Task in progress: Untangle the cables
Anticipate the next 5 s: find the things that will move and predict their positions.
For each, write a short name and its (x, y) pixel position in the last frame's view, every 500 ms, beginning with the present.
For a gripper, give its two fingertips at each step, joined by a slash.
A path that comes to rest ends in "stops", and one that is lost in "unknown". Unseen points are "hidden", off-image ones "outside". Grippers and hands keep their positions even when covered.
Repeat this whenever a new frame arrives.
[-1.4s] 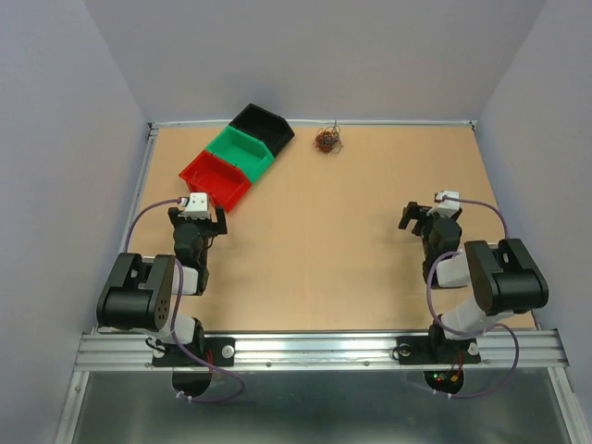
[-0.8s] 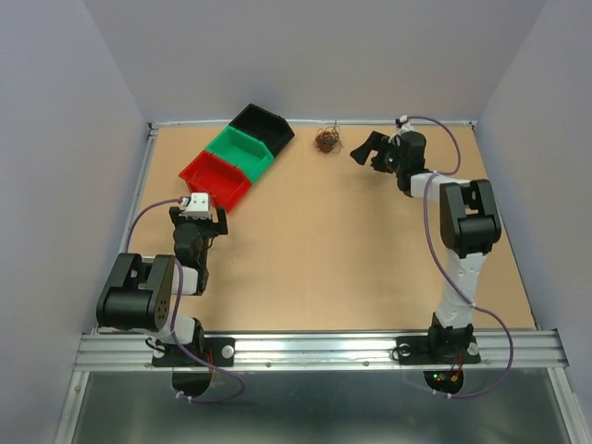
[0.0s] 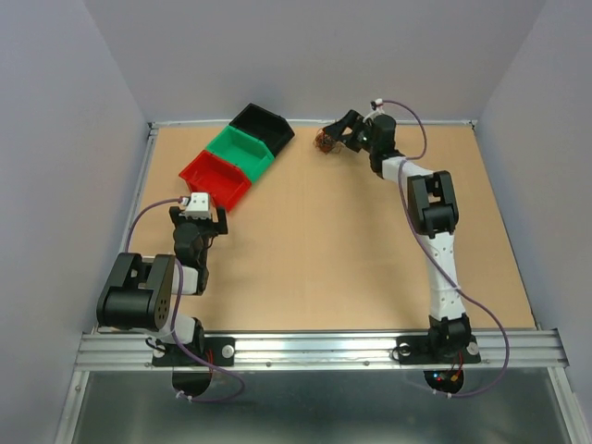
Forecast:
tangle of orange and dark wires: (327, 140) (327, 166) (327, 192) (327, 212) (327, 222) (327, 232) (307, 234) (282, 235) (257, 235) (313, 241) (301, 261)
thin dark brown wire: (327, 140) (327, 165) (327, 191) (327, 210) (327, 220) (327, 230) (308, 232) (284, 232) (260, 231) (312, 237) (304, 255)
thin dark brown wire: (327, 140) (327, 166) (327, 192) (327, 212) (327, 222) (327, 232) (308, 234) (283, 233) (258, 233) (314, 239) (304, 259)
robot's left gripper: (189, 208)/(219, 209) (189, 208)/(219, 208) (186, 188)/(219, 190) (257, 135)/(278, 162) (308, 199)/(317, 229) (310, 204)/(317, 224) (315, 216)/(315, 216) (305, 216)/(305, 216) (278, 189)/(278, 189) (305, 221)/(305, 221) (309, 226)/(309, 226)
robot's right gripper: (323, 131)/(337, 138) (317, 143)/(317, 143) (333, 167)/(334, 167) (334, 229)/(335, 228) (332, 218)/(332, 218) (322, 228)/(323, 228) (318, 230)/(318, 230) (319, 215)/(332, 215) (356, 209)/(380, 222) (329, 220)/(352, 213) (309, 241)/(327, 227)

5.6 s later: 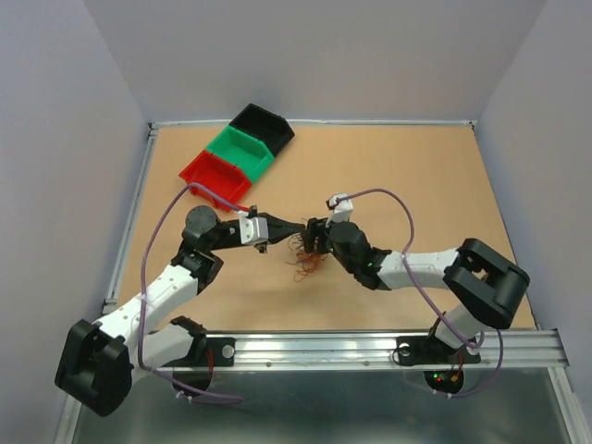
tangle of orange and dark wires: (308, 253) (332, 226) (342, 223) (347, 223) (351, 221) (343, 225) (331, 237) (318, 255) (310, 258) (304, 233) (298, 237)
thin dark brown wire: (305, 246) (328, 218) (341, 217) (346, 218) (351, 217) (340, 218) (326, 229) (312, 248) (303, 251) (304, 225) (300, 229)
thin dark brown wire: (308, 250) (332, 222) (342, 220) (347, 220) (351, 219) (342, 223) (329, 236) (315, 254) (307, 257) (304, 230) (298, 235)
robot's left gripper: (305, 226)/(305, 226) (216, 169)/(216, 169) (263, 172)/(280, 192) (310, 191)/(324, 218) (326, 200)/(339, 225) (341, 205)/(341, 205) (334, 206)/(334, 206) (330, 223)/(330, 223) (323, 226)/(323, 226) (317, 191)/(317, 191) (325, 199)/(325, 199)
robot's right gripper: (303, 230)/(324, 225) (359, 209)/(376, 218) (354, 209)/(376, 218) (355, 201)/(380, 212) (377, 190)/(401, 205) (374, 194)/(397, 208) (342, 212)/(366, 216) (322, 222)/(343, 220) (306, 236)/(324, 228) (301, 245)/(316, 235) (302, 230)/(317, 219)

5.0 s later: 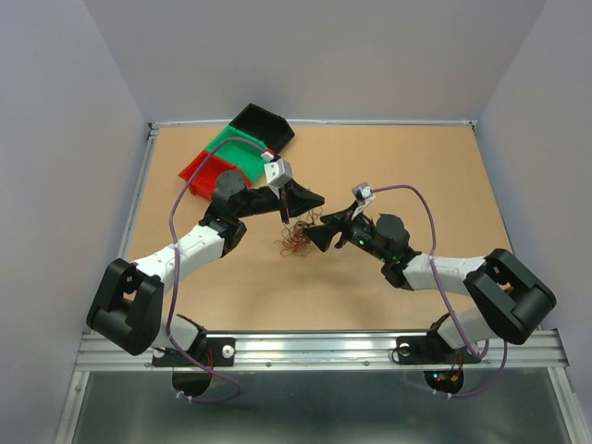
tangle of orange and dark wires: (298, 237) (306, 245) (307, 252) (304, 240) (301, 218) (290, 213) (269, 208) (279, 210) (289, 242) (299, 258) (303, 250)
thin dark brown wire: (300, 229) (306, 237) (305, 243) (292, 226) (268, 201) (241, 201) (244, 195) (267, 187) (295, 213) (312, 200) (251, 154)
thin dark brown wire: (298, 235) (306, 242) (307, 249) (303, 237) (300, 215) (288, 213) (267, 208) (276, 210) (288, 242) (302, 257) (304, 244)
robot's left gripper: (325, 199)/(325, 199) (329, 206)/(329, 206) (335, 217)/(335, 217) (293, 196)/(293, 196) (243, 175)/(243, 175) (189, 148)/(189, 148) (217, 147)/(217, 147) (273, 150)/(273, 150) (319, 169)/(319, 169) (332, 162)/(332, 162) (216, 58)/(216, 58)
robot's right gripper: (302, 230)/(317, 219) (310, 222)/(327, 214) (308, 224)/(327, 217) (284, 211)/(307, 212) (321, 196)/(343, 207) (398, 202)/(417, 224) (367, 207)/(389, 217) (314, 235)/(333, 220) (306, 245)/(321, 220) (281, 256)/(291, 239) (284, 238)/(287, 237)

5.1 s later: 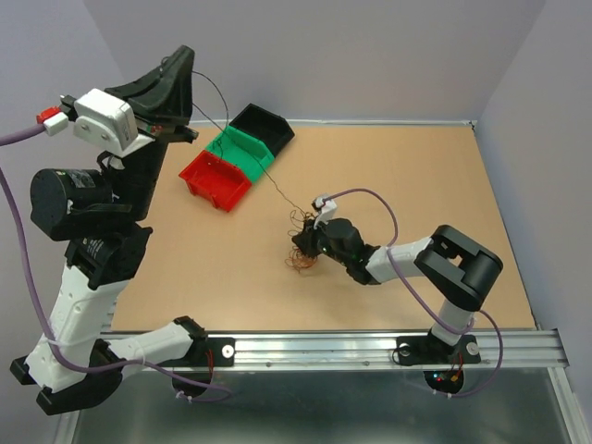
tangle of orange and dark wires: (303, 248) (334, 237) (341, 238) stops
thin dark brown wire: (239, 144) (189, 87) (193, 117) (201, 113) (207, 124) (210, 136) (207, 144) (206, 154) (208, 170) (213, 182) (215, 184)
thin dark brown wire: (304, 241) (337, 231) (343, 233) stops
robot's left gripper: (197, 44)/(197, 44) (120, 13)/(120, 13) (168, 44)/(168, 44) (170, 44)/(170, 44) (184, 64)/(184, 64) (185, 66)/(185, 66) (161, 82)/(161, 82) (185, 103)/(185, 103) (196, 129)/(196, 129) (207, 167)/(207, 167) (219, 181)/(219, 181)
robot's right gripper: (293, 236)/(295, 235) (338, 224)/(344, 225) (335, 218)/(361, 225) (335, 212)/(362, 220) (335, 211)/(362, 219) stops

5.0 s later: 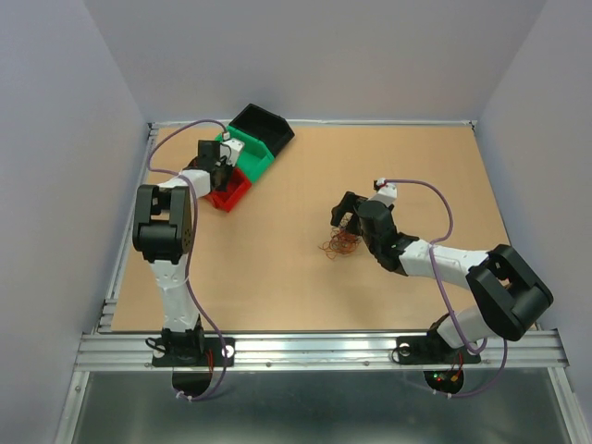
tangle of orange and dark wires: (343, 238) (343, 238) (343, 238) (343, 236) (341, 233) (339, 234) (342, 237) (341, 234) (330, 240) (318, 246) (310, 250)
thin dark brown wire: (344, 233) (344, 233) (344, 233) (344, 231) (342, 226) (339, 228) (342, 232) (341, 229) (328, 235) (315, 241) (306, 246)
robot's left gripper: (220, 183)/(220, 183) (210, 179)/(219, 183) (200, 165)/(219, 174) (231, 163)/(251, 178) (277, 164)/(296, 189) (306, 198)/(318, 222) (309, 198)/(321, 220) (287, 175)/(309, 198) (300, 189)/(315, 216) (302, 196)/(313, 222) (304, 201)/(313, 224)
robot's right gripper: (334, 208)/(361, 215) (334, 208)/(361, 215) (334, 208)/(361, 215) (336, 207)/(362, 214) (340, 213)/(344, 213) (332, 212)/(338, 212) (345, 210)/(362, 212) (352, 218)/(359, 219) (329, 216)/(329, 216) (314, 222)/(314, 222) (314, 223)/(314, 223)

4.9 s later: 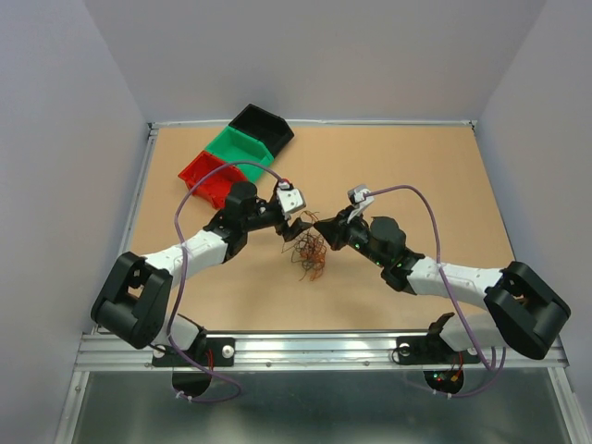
tangle of orange and dark wires: (310, 250) (309, 251) (309, 251) (308, 253) (307, 253) (303, 249) (296, 239) (293, 238) (297, 246) (302, 227) (319, 220)
thin dark brown wire: (306, 246) (305, 246) (305, 246) (304, 248) (303, 248) (301, 244) (297, 233) (295, 230) (296, 237) (284, 182) (265, 120)
robot's left gripper: (303, 199)/(313, 224) (302, 196)/(310, 219) (302, 206)/(306, 234) (303, 211)/(306, 234) (305, 224)/(305, 228) (305, 222)/(305, 222) (298, 200)/(298, 200) (301, 205)/(301, 205) (303, 212)/(303, 212) (286, 138)/(286, 138) (195, 48)/(195, 48)
robot's right gripper: (314, 222)/(314, 222) (312, 225)/(312, 225) (311, 231)/(311, 231) (306, 236)/(306, 236) (307, 237)/(307, 237) (302, 241)/(312, 233) (298, 242)/(309, 233) (294, 245)/(309, 234) (297, 236)/(302, 231) (306, 227)/(306, 227) (357, 222)/(357, 222)

